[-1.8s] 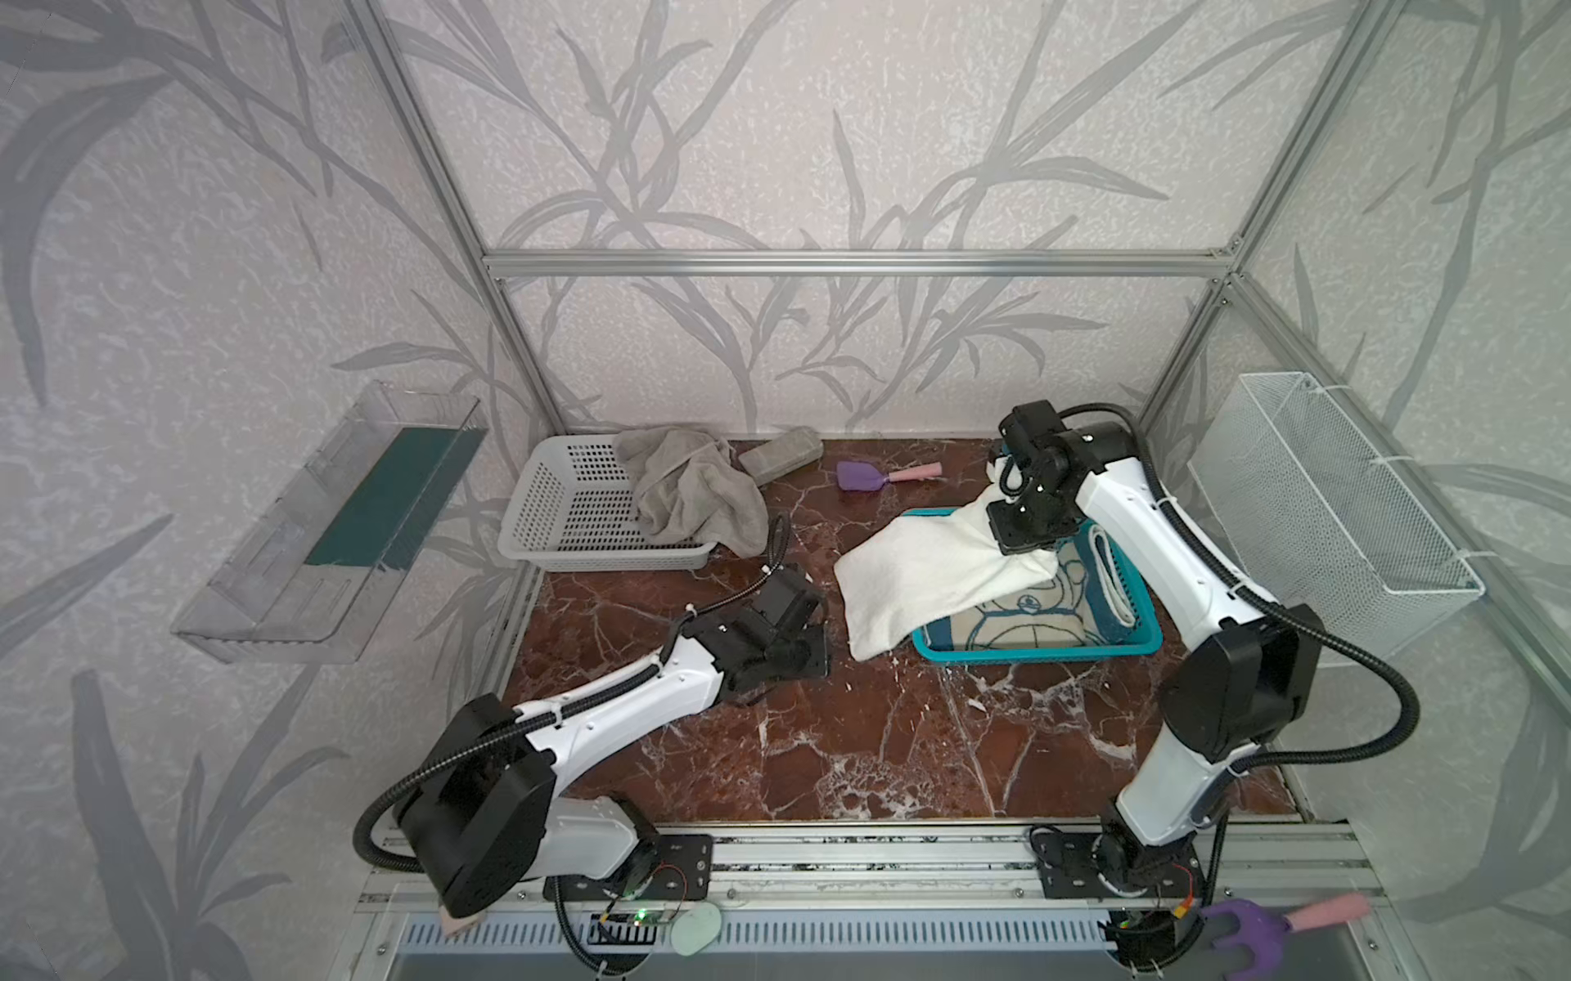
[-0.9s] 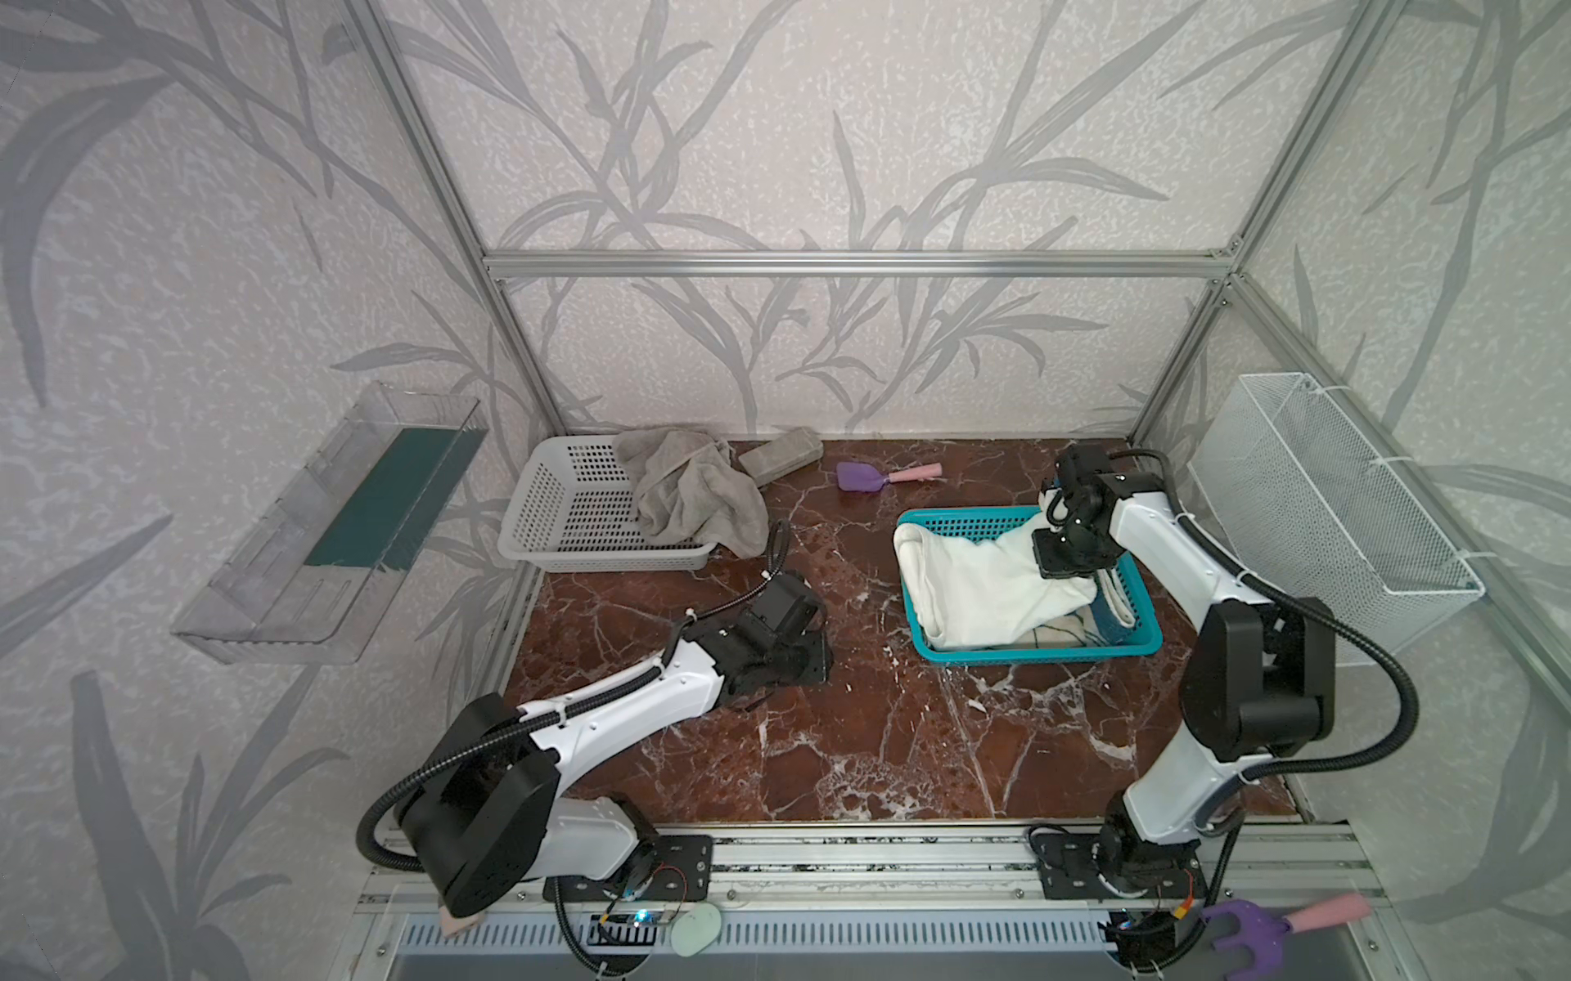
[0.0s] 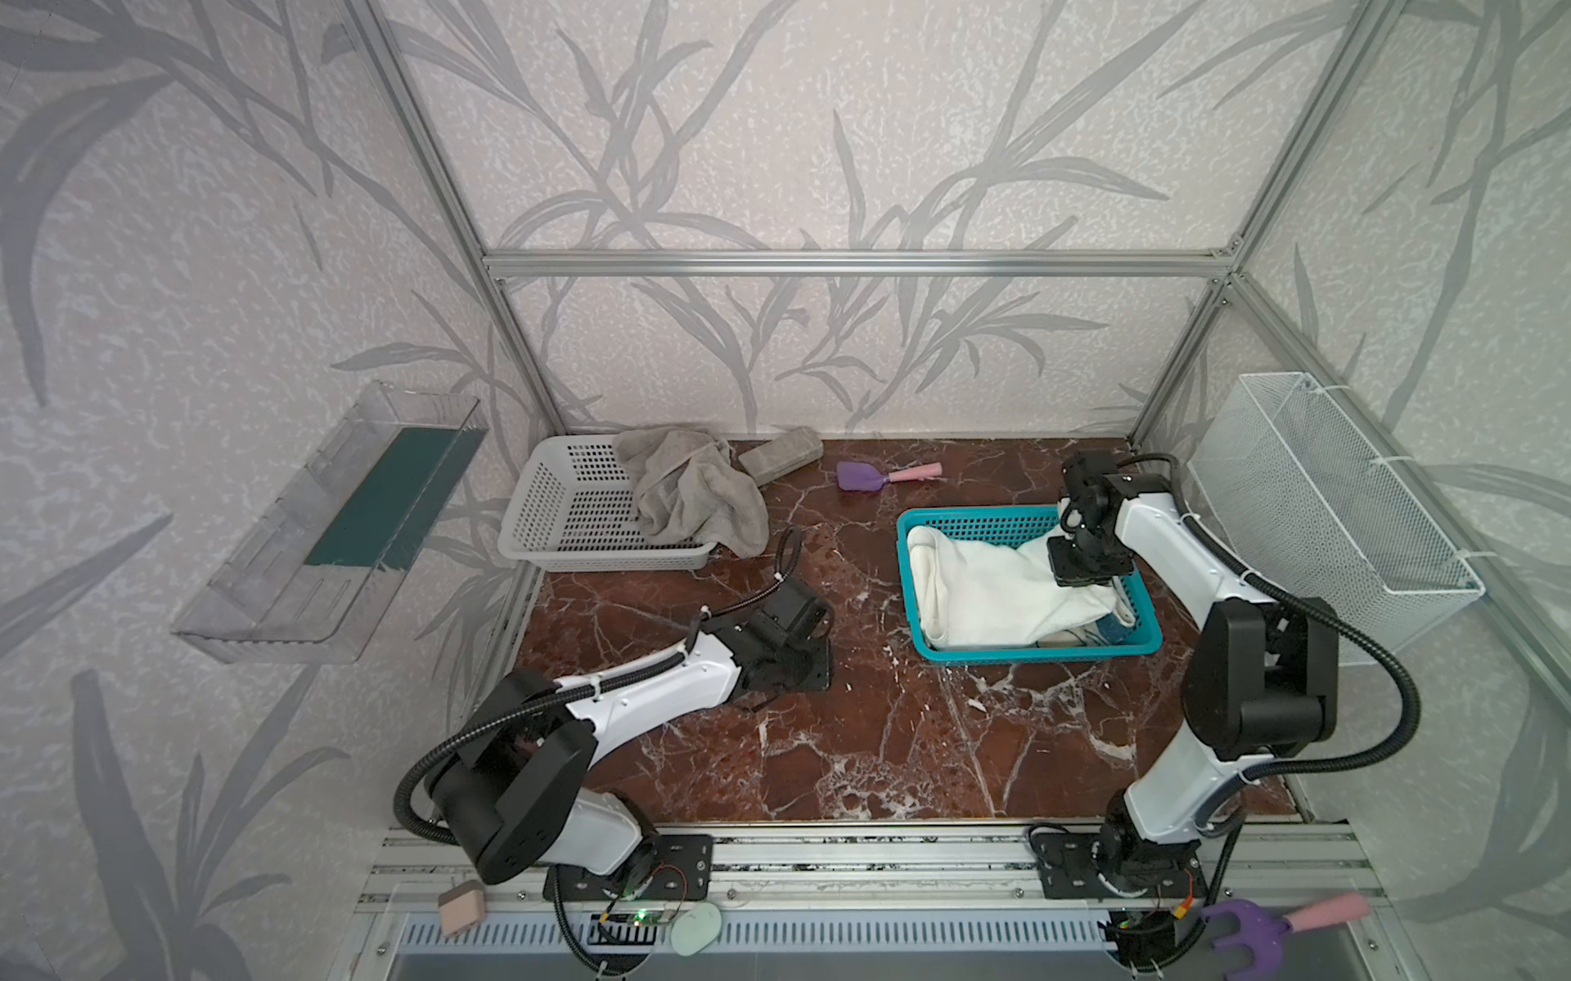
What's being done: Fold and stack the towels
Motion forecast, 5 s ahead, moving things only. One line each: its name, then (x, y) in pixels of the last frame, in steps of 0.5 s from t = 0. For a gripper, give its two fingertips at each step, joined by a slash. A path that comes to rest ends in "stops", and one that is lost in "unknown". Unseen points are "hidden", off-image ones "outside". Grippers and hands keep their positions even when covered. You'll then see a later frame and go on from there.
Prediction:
white towel: (1006, 589) (1013, 593) (1014, 595) (1024, 587) (1052, 563) stops
grey towel: (692, 488) (692, 488) (692, 488) (693, 489) (697, 492) (705, 492) (744, 445) (826, 532) (849, 635) stops
teal plastic basket: (1029, 584) (1029, 584) (1030, 584) (1039, 575) (1063, 551) stops
robot's left gripper: (811, 672)/(832, 671) (815, 667)/(837, 666) (816, 659)/(838, 659) (802, 605)/(827, 604) (680, 474)/(722, 467) (686, 471)/(686, 470) (734, 287)/(735, 287) (763, 488)/(800, 488) (748, 631)/(781, 627) (749, 610)/(782, 603) (759, 606)/(789, 598)
robot's right gripper: (1076, 581)/(1080, 581) (1080, 575)/(1112, 571) (1063, 556)/(1093, 553) (1076, 602)/(1081, 602) (1077, 561)/(1109, 562) (1034, 505)/(1069, 503) (1014, 483)/(1051, 479) (1003, 528)/(1039, 524) (887, 676)/(917, 661) (883, 733)/(918, 710) (874, 760)/(908, 736)

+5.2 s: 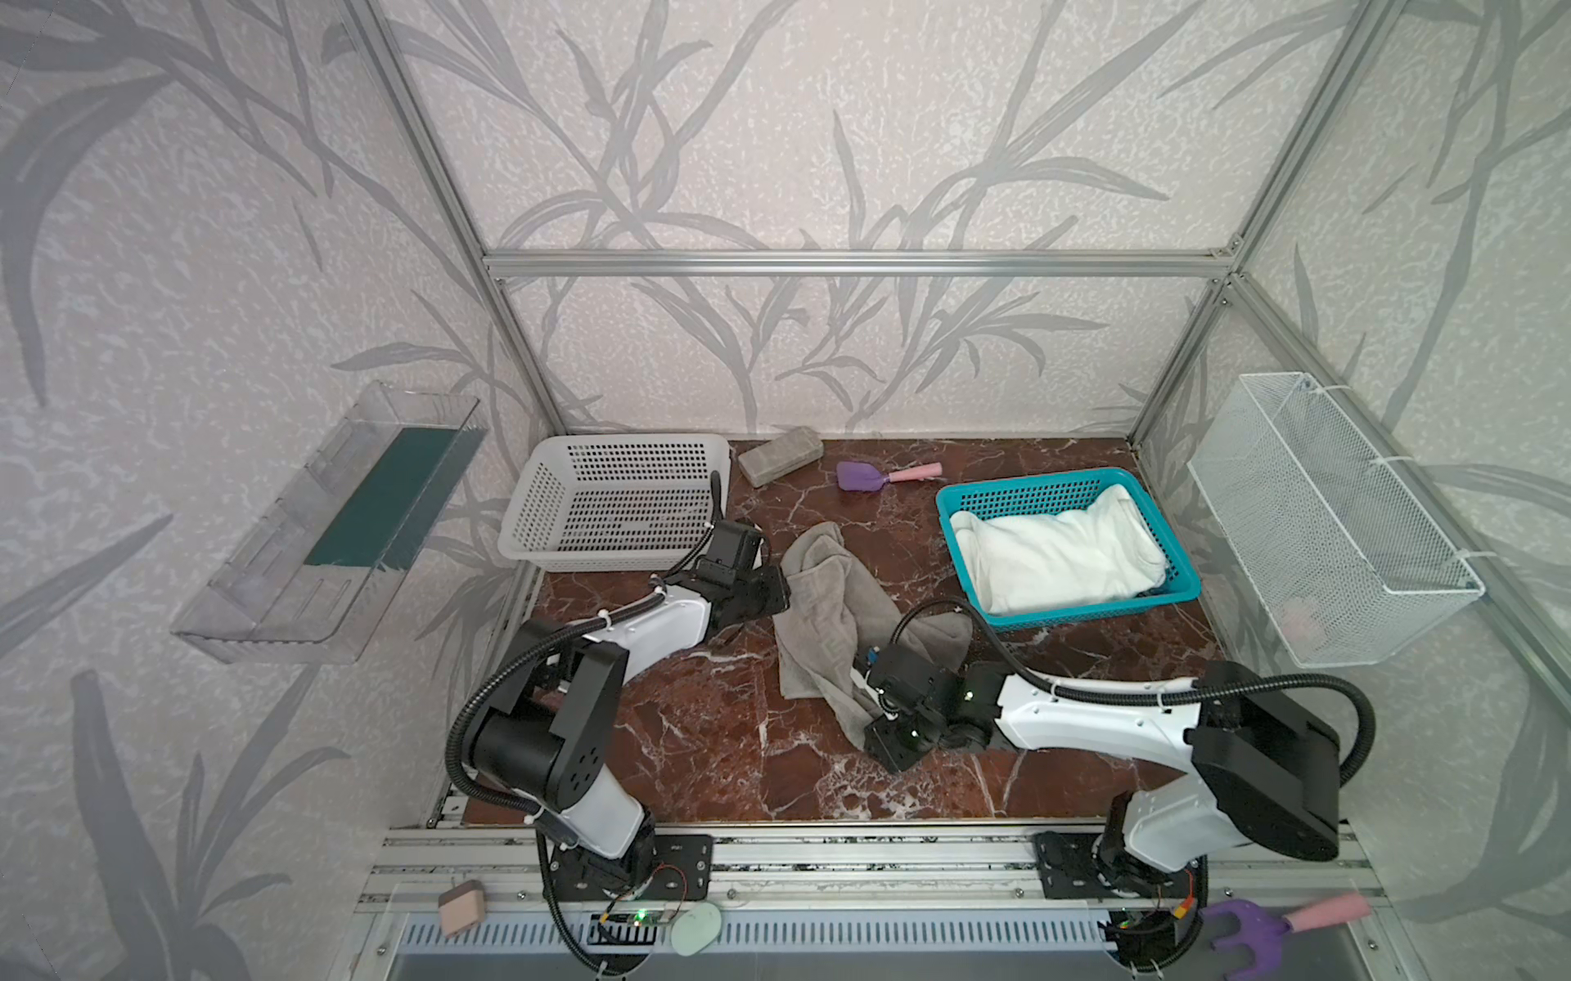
grey towel: (849, 635) (840, 608) (839, 550) (800, 554) (851, 525) (845, 523) (842, 522) (851, 518) (848, 588) (843, 603) (844, 635)
robot's left gripper: (778, 595)/(790, 592) (768, 522)/(769, 522) (677, 401)/(678, 401) (618, 320)/(619, 320) (706, 314)/(706, 314) (749, 384)/(750, 384) (728, 354)/(728, 354) (646, 285)/(646, 285) (709, 334)/(710, 334) (742, 426)/(742, 425) (742, 482)/(742, 482)
robot's right gripper: (868, 752)/(891, 735) (920, 645)/(921, 644) (1040, 451)/(1042, 450) (1066, 394)/(1068, 392) (1027, 308)/(1030, 307) (951, 369)/(952, 369) (1001, 367)/(1002, 366) (1146, 332)/(1147, 330) (1007, 312)/(1008, 311) (929, 402)/(930, 402) (930, 472)/(931, 471)

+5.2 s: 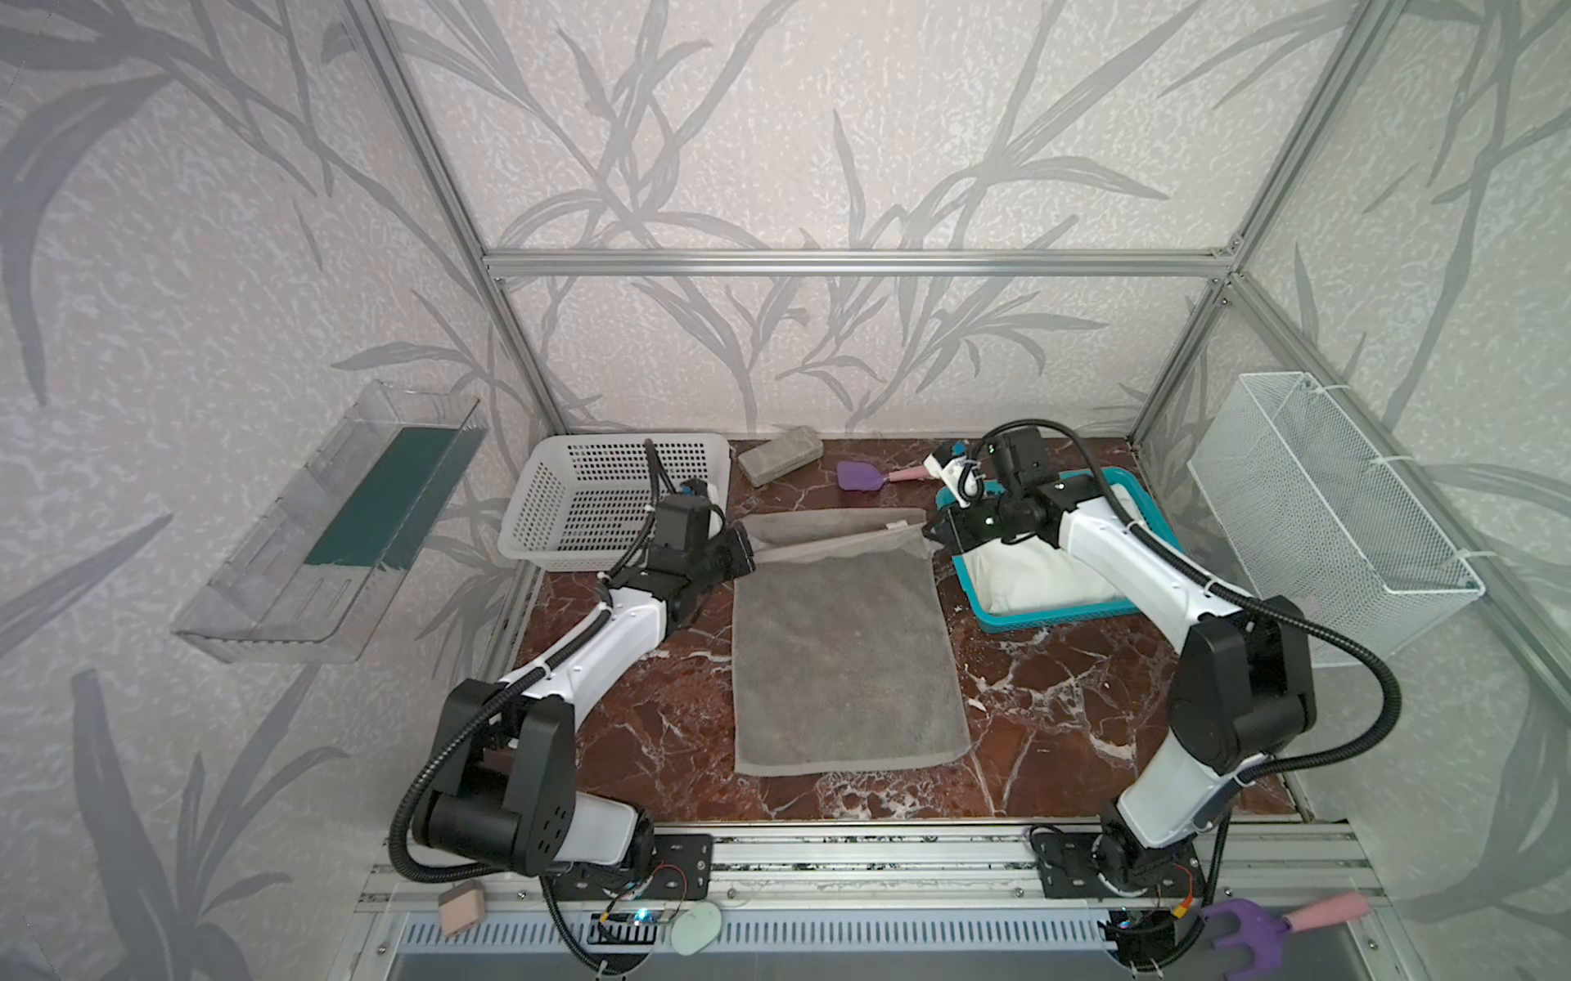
grey towel: (844, 647) (842, 643) (833, 627) (825, 624) (829, 650) (832, 635) (834, 644) (835, 650) (832, 635) (830, 621) (834, 617)
robot's left gripper: (745, 543)/(745, 543) (751, 632)/(751, 632) (741, 600)/(741, 600) (733, 582)/(734, 582) (743, 655)/(744, 655) (754, 593)/(754, 593) (745, 665)/(745, 665) (740, 687)/(740, 687) (742, 688)/(742, 688) (740, 672)/(741, 672) (747, 637)/(747, 637)
robot's right gripper: (926, 530)/(927, 530) (914, 618)/(915, 617) (899, 601)/(900, 600) (906, 587)/(907, 586) (923, 669)/(924, 668) (922, 603)/(923, 602) (944, 676)/(945, 675) (934, 689)/(935, 688) (936, 705)/(938, 704) (923, 676)/(924, 675) (937, 645)/(938, 645)

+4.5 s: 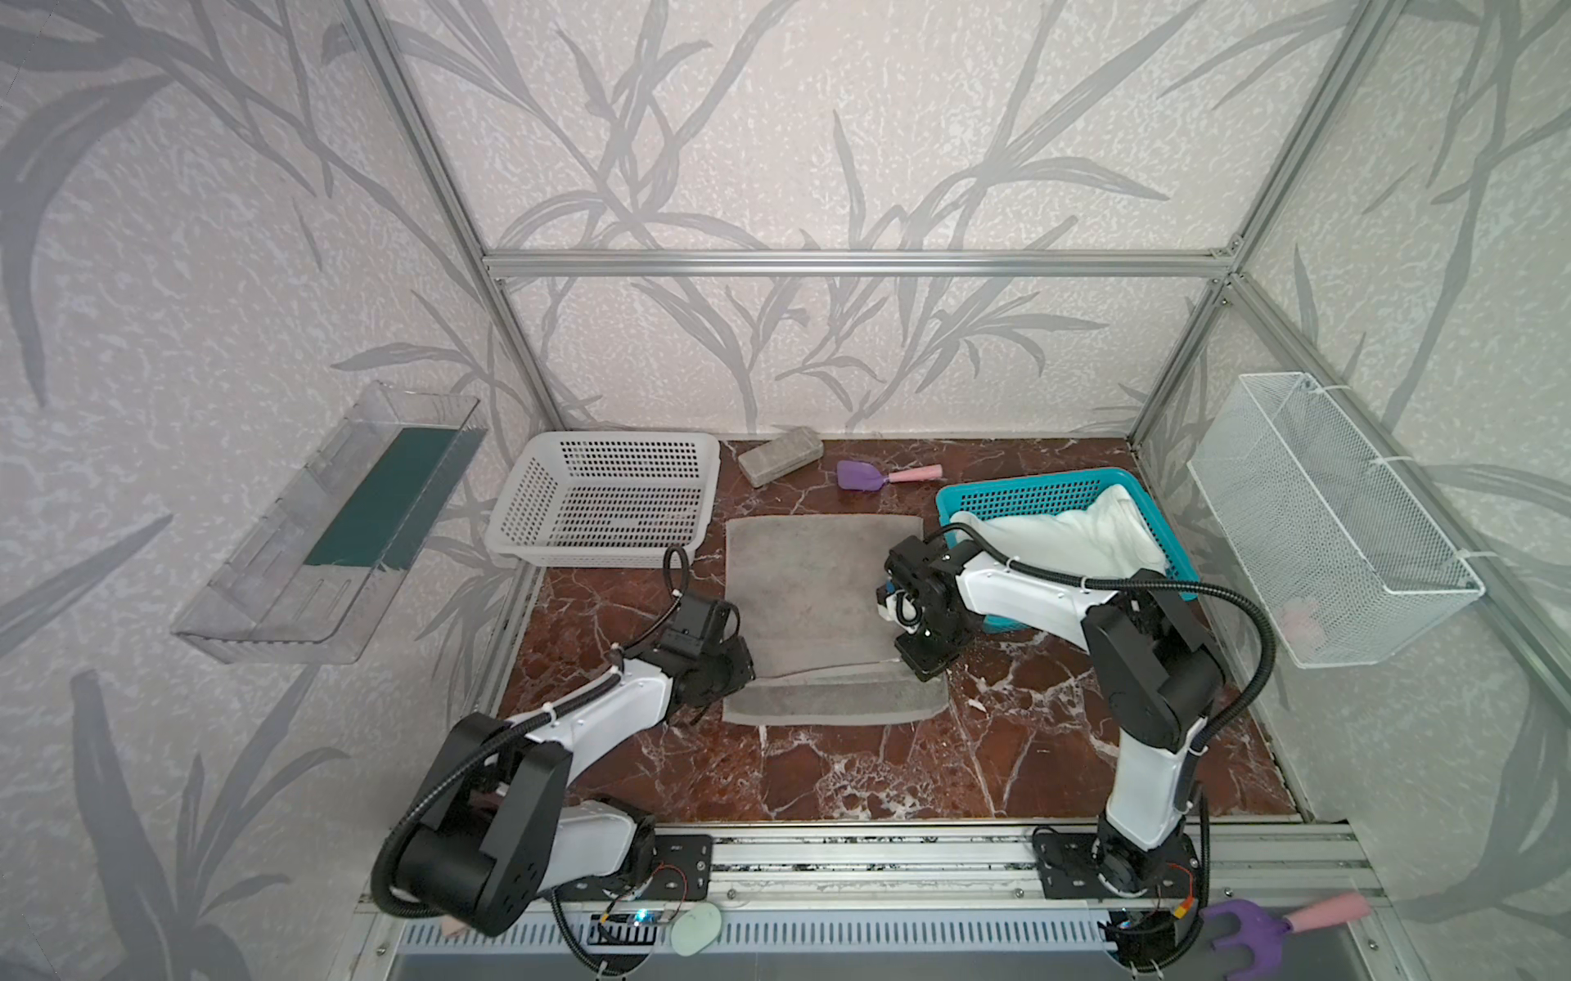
robot's left gripper: (740, 672)/(741, 672) (747, 637)/(747, 637) (751, 677)/(751, 677) (749, 639)/(750, 639) (739, 698)/(740, 698) (710, 678)/(731, 669) (706, 706)/(738, 690) (713, 716)/(741, 701) (722, 712)/(736, 704) (731, 708)/(732, 708) (729, 655)/(729, 655)
robot's right gripper: (923, 676)/(924, 675) (937, 645)/(938, 645) (930, 704)/(931, 704) (928, 637)/(929, 636) (932, 709)/(934, 708) (937, 695)/(959, 680) (944, 724)/(969, 721) (943, 715)/(956, 716) (932, 716)/(952, 717) (931, 716)/(945, 717) (934, 654)/(935, 654)

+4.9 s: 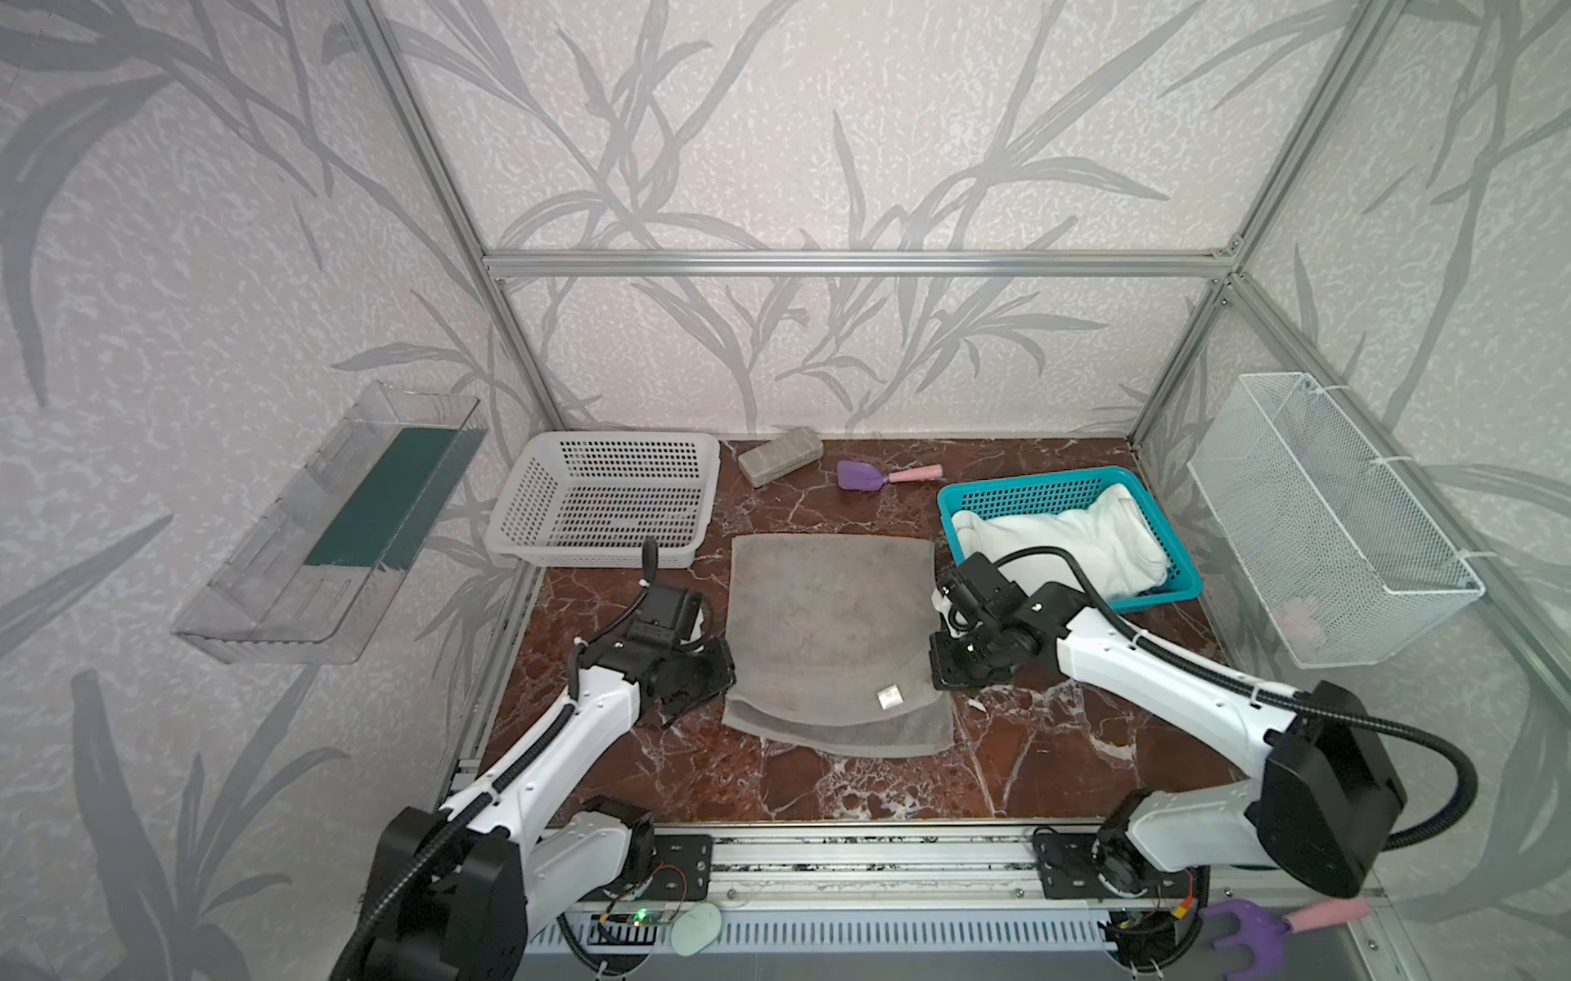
grey towel: (837, 645) (839, 656) (840, 667) (840, 672) (825, 638) (835, 684) stops
robot's left gripper: (730, 682)/(731, 682) (736, 652)/(736, 652) (730, 687)/(730, 686) (741, 747)/(741, 746) (731, 682)/(732, 681) (726, 753)/(726, 752) (701, 713)/(715, 703) (725, 757)/(737, 753) (727, 702)/(743, 696) (802, 611)/(815, 608) (790, 603)/(803, 600)
robot's right gripper: (935, 679)/(936, 679) (947, 661)/(948, 661) (952, 688)/(953, 688) (940, 736)/(942, 736) (942, 690)/(943, 690) (949, 779)/(950, 779) (944, 733)/(969, 731) (910, 784)/(913, 784) (857, 684)/(878, 676) (890, 614)/(910, 614) (902, 591)/(924, 591)

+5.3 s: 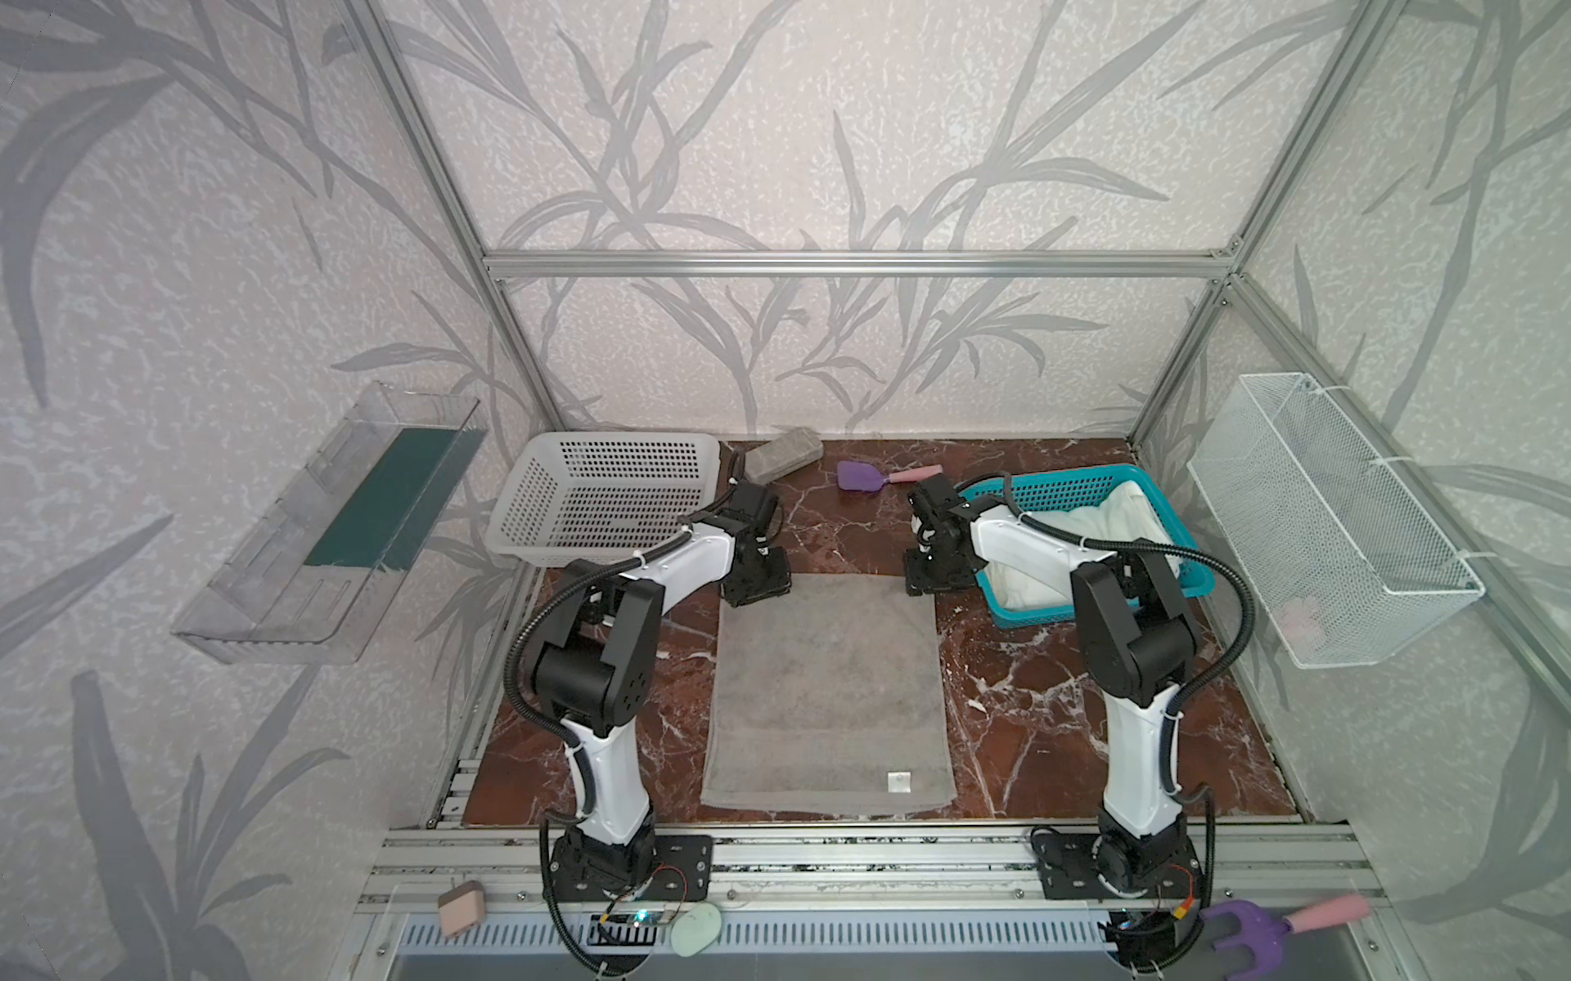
grey towel: (827, 694) (827, 694) (832, 684) (825, 647) (824, 652) (825, 659) (827, 689) (825, 660) (825, 633) (827, 645) (827, 650)
robot's left gripper: (764, 593)/(785, 587) (716, 583)/(752, 571) (744, 578)/(745, 578) (739, 548)/(739, 548) (737, 554)/(738, 554) (726, 595)/(726, 595) (728, 671)/(728, 670) (730, 661)/(730, 661) (727, 596)/(728, 596) (705, 674)/(723, 660) (714, 643)/(732, 633)
robot's right gripper: (909, 588)/(936, 587) (907, 589)/(936, 588) (906, 579)/(913, 578) (902, 545)/(905, 544) (916, 553)/(918, 552) (916, 590)/(919, 589) (931, 665)/(933, 664) (910, 627)/(912, 627) (920, 581)/(922, 581) (932, 653)/(956, 650) (882, 608)/(908, 602)

